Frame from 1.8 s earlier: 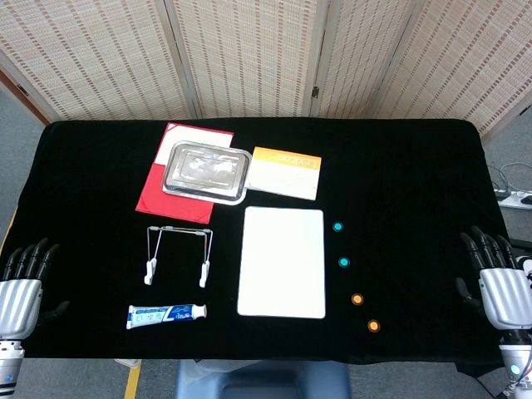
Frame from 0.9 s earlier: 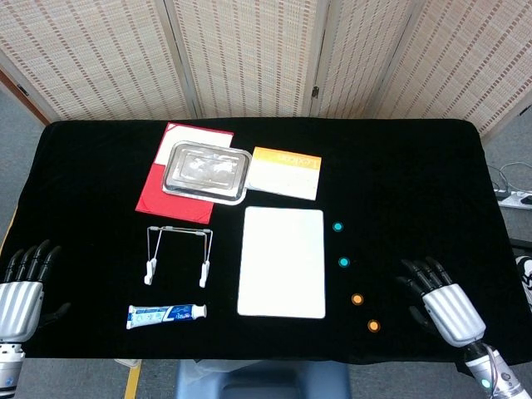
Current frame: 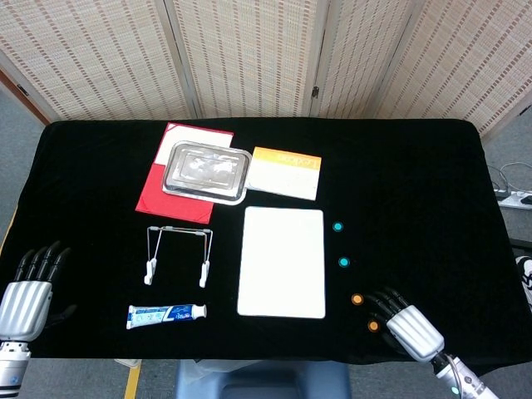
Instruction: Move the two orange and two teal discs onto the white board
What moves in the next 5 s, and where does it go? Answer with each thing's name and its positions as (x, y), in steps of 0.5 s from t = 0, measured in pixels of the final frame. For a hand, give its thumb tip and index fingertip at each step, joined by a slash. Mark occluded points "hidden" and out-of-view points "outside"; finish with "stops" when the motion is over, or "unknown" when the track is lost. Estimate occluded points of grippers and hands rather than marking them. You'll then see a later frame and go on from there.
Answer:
orange disc: (374, 326) (373, 327) (372, 327) (346, 307) (312, 294) (282, 293) stops
orange disc: (357, 299) (357, 299) (357, 299) hidden hidden (357, 299) hidden (357, 299) (357, 299) (329, 294) (304, 291)
right hand: (382, 333)/(370, 315) (379, 334)/(369, 318) (377, 332)/(368, 318) (351, 312)/(341, 298) (317, 298)/(305, 286) (299, 294)/(281, 278) (338, 300)/(323, 283) (363, 306)/(353, 287) (362, 306)/(352, 288) (334, 300)/(323, 286) (310, 297)/(298, 285)

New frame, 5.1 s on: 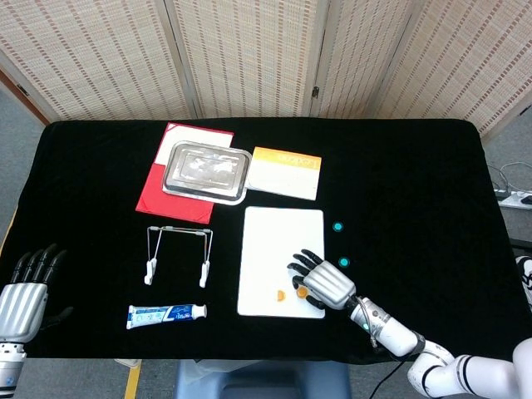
teal disc: (344, 262) (344, 262) (344, 262) (344, 262) (344, 262) (339, 262) (312, 266) (281, 268) (279, 265) stops
right hand: (308, 298)/(295, 286) (301, 300)/(289, 289) (305, 294)/(285, 274) (335, 280)/(321, 261) (351, 271)/(342, 253) (343, 269)/(335, 254) (316, 273)/(305, 260) (285, 274)/(273, 261) (285, 269)/(269, 251) (305, 253)/(290, 232) (339, 235)/(329, 215)

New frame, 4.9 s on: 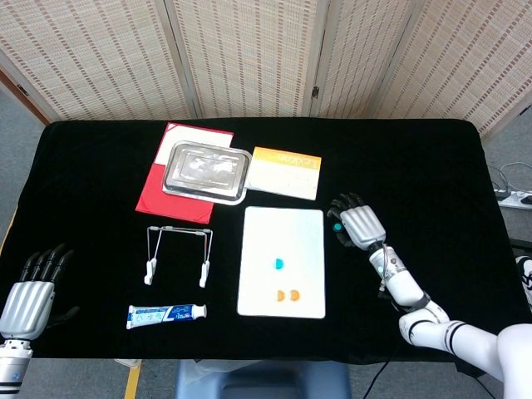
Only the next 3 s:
teal disc: (338, 226) (338, 226) (338, 226) (321, 237) (299, 256) (292, 261) (290, 262)
right hand: (338, 234)/(328, 214) (341, 235)/(333, 217) (341, 234)/(334, 219) (324, 245)/(316, 231) (303, 262)/(292, 251) (296, 267)/(286, 256) (295, 268)/(281, 253)

